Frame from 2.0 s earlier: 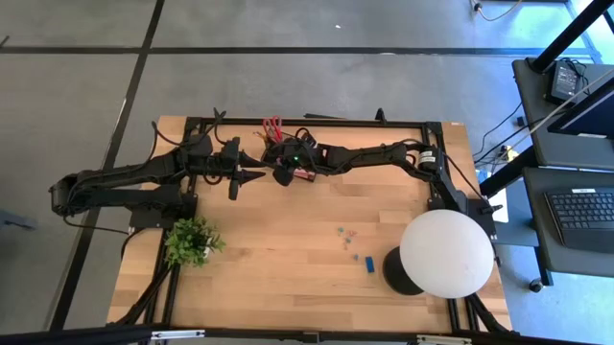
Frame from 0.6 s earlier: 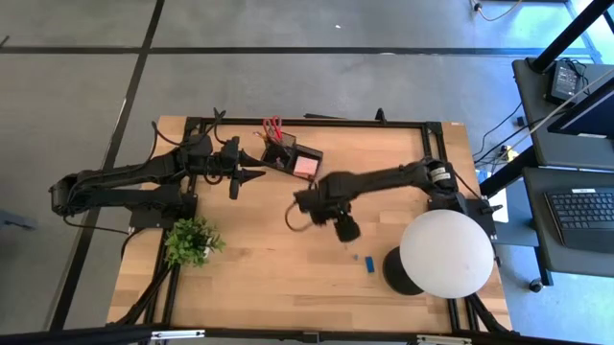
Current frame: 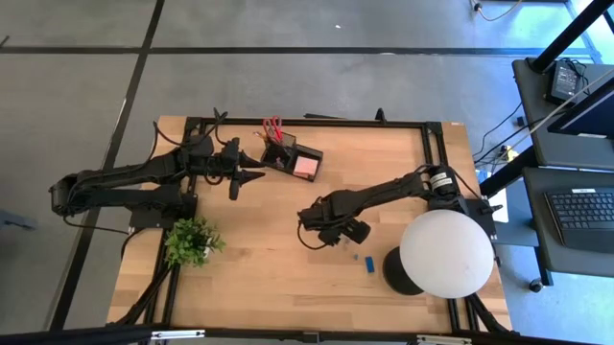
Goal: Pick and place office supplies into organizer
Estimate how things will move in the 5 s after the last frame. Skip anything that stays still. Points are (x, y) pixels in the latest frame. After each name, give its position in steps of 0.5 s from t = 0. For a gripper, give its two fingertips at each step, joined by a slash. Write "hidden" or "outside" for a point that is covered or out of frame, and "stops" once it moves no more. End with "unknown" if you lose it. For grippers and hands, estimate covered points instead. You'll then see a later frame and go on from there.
robot's right gripper: (345, 227)/(334, 220) (345, 235)/(334, 229) (349, 234)/(338, 228) (345, 234)/(335, 229) (344, 234)/(338, 231) (342, 233)/(339, 231) (319, 225)/(317, 221) (282, 180)/(284, 176) (277, 160)/(279, 157) stops

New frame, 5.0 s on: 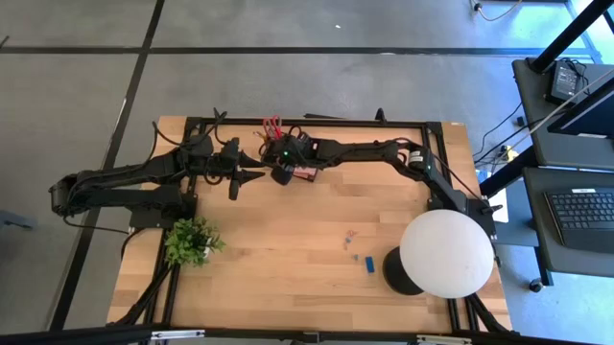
robot's right gripper: (281, 158)/(283, 155) (280, 158)/(283, 154) (280, 158)/(283, 154) (280, 158)/(283, 154) (280, 158)/(283, 154) (280, 158)/(283, 154) (279, 160)/(284, 153) (314, 196)/(316, 187) (349, 232)/(347, 222) (354, 238)/(352, 228) (350, 241)/(348, 232)

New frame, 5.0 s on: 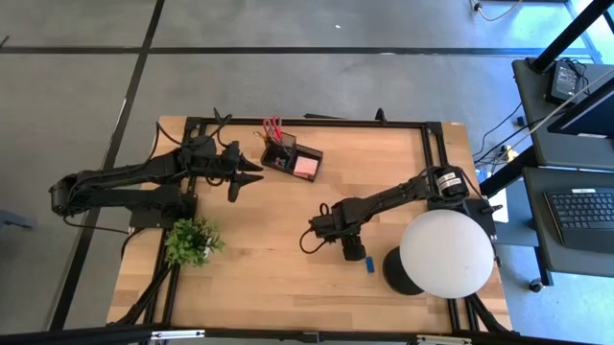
robot's right gripper: (350, 241)/(348, 232) (353, 240)/(350, 230) (355, 240)/(353, 231) (355, 237)/(354, 233) (351, 236)/(350, 232) (295, 194)/(295, 190) (277, 158)/(279, 155) (281, 159)/(283, 155) stops

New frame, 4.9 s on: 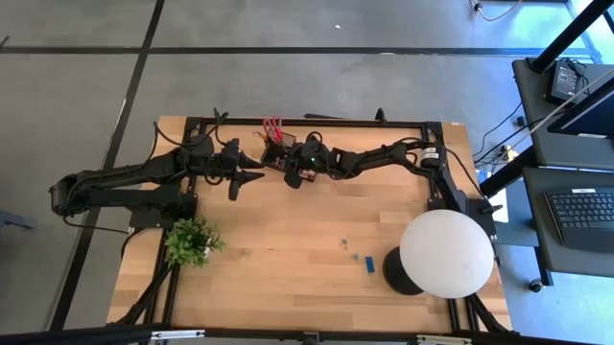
robot's right gripper: (284, 158)/(286, 155) (284, 158)/(286, 155) (285, 159)/(287, 155) (283, 162)/(286, 155) (316, 205)/(314, 197) (345, 240)/(340, 233) (349, 245)/(344, 239) (347, 243)/(342, 236) (345, 241)/(343, 238) (333, 236)/(331, 232) (279, 184)/(279, 180)

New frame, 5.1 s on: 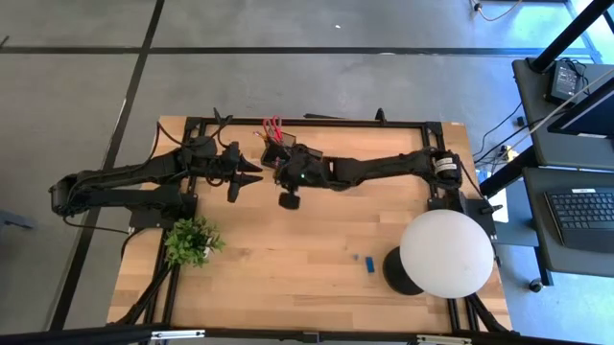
robot's right gripper: (275, 177)/(276, 173) (281, 160)/(283, 157) (285, 157)/(287, 154) (284, 159)/(286, 156) (284, 160)/(286, 156) (283, 160)/(286, 155) (291, 182)/(292, 176) (334, 235)/(333, 229) (350, 253)/(349, 246) (356, 259)/(355, 245) (360, 264)/(360, 251)

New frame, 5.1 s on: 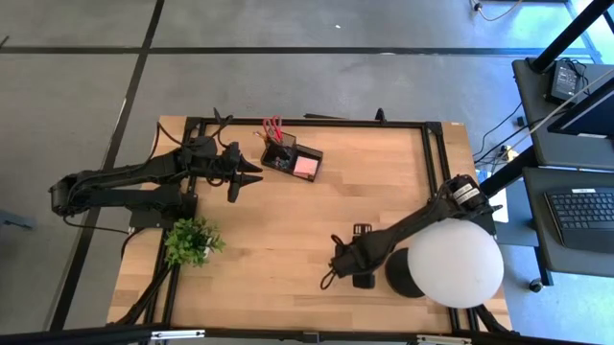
robot's right gripper: (360, 264)/(360, 251) (357, 266)/(357, 255) (357, 264)/(357, 257) (357, 262)/(357, 258) (357, 262)/(357, 258) (341, 241)/(341, 237) (294, 198)/(295, 194) (282, 157)/(284, 153) (279, 163)/(281, 160) (284, 160)/(286, 157) (283, 160)/(285, 157)

